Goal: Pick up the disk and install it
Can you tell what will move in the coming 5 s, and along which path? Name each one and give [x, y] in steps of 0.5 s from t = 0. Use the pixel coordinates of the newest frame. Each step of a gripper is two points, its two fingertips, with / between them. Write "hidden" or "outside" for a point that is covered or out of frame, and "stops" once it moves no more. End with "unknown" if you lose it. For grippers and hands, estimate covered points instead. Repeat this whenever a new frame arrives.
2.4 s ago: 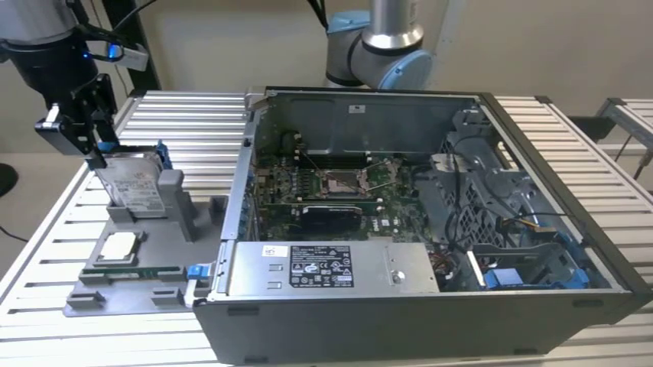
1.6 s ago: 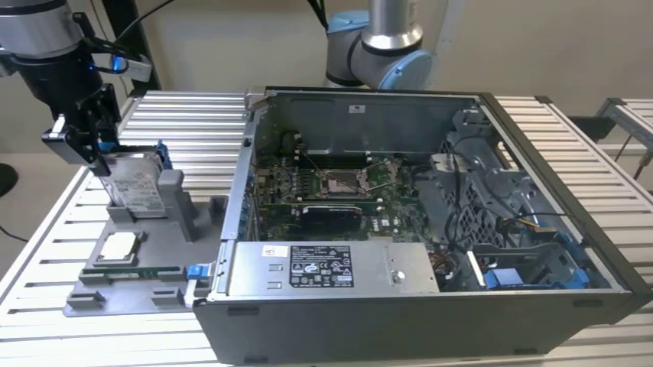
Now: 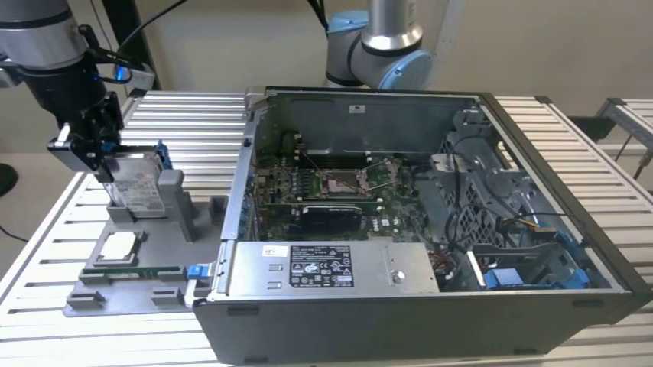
gripper: [120, 146]/[98, 184] [120, 146]/[98, 184] [120, 146]/[98, 184] [120, 146]/[98, 184] [113, 171]/[113, 171] stops

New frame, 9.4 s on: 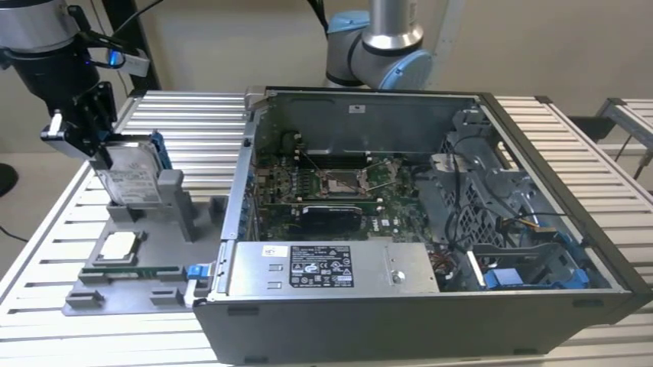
hard disk in blue caddy: [134, 172] [132, 168] [130, 163] [127, 157] [123, 147] [118, 136] [113, 121] [107, 107] [100, 91] [93, 75] [90, 66]
gripper: [107, 159]/[107, 159] [105, 156]/[105, 156] [103, 151]/[103, 151] [99, 144]/[99, 144] [93, 132]/[93, 132] [86, 119]/[86, 119] [78, 104]/[78, 104] [70, 88]/[70, 88] [61, 71]/[61, 71] [52, 53]/[52, 53] [41, 33]/[41, 33]

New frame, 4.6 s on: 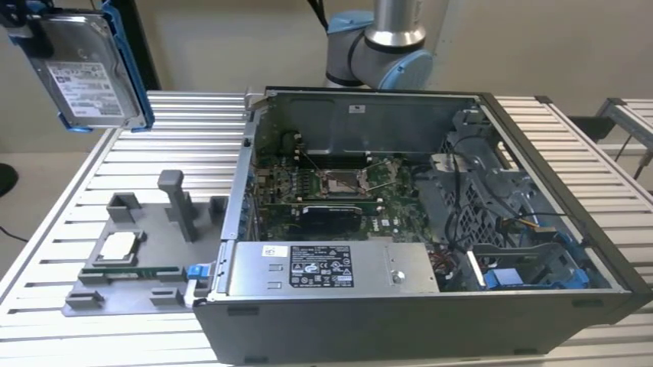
hard disk in blue caddy: [92, 71] [89, 64] [87, 57] [84, 50] [95, 49] [108, 49] [122, 50] [136, 50] [151, 50] [167, 50] [181, 50]
gripper: [50, 49]/[50, 49] [40, 29]/[40, 29] [37, 24]/[37, 24] [40, 24]/[40, 24] [53, 25]/[53, 25] [68, 25]/[68, 25] [85, 25]/[85, 25] [101, 26]/[101, 26] [119, 26]/[119, 26] [136, 27]/[136, 27] [154, 27]/[154, 27]

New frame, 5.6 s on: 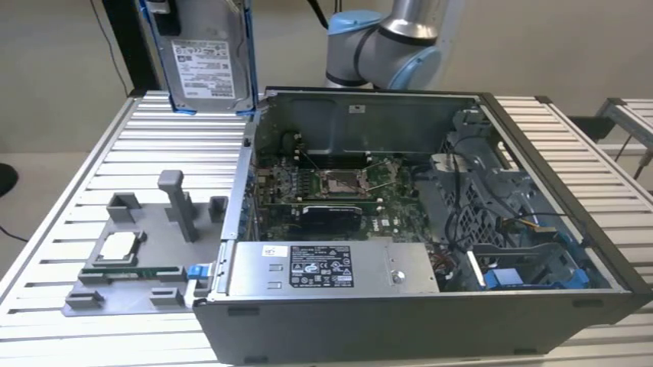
hard disk in blue caddy: [205, 51] [219, 52] [231, 54] [240, 55] [249, 57] [260, 58] [280, 60] [297, 61] [314, 63] [326, 64] [337, 66]
gripper: [177, 28]/[177, 28] [192, 29]/[192, 29] [203, 31]/[203, 31] [206, 33]/[206, 33] [214, 34]/[214, 34] [234, 36]/[234, 36] [254, 37]/[254, 37] [272, 38]/[272, 38] [290, 40]/[290, 40] [301, 42]/[301, 42] [312, 44]/[312, 44]

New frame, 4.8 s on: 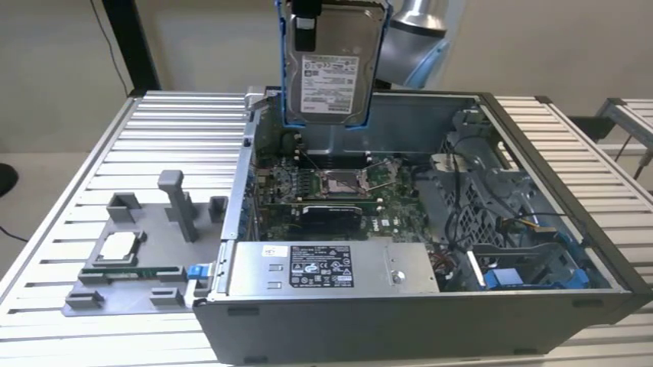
hard disk in blue caddy: [333, 65] [344, 68] [355, 70] [366, 72] [378, 75] [390, 79] [401, 82] [413, 86] [424, 90] [434, 94] [444, 97]
gripper: [307, 43]/[307, 43] [318, 45]/[318, 45] [330, 48]/[330, 48] [341, 50]/[341, 50] [353, 53]/[353, 53] [365, 56]/[365, 56] [378, 60]/[378, 60] [390, 63]/[390, 63] [401, 67]/[401, 67] [411, 71]/[411, 71] [421, 74]/[421, 74]

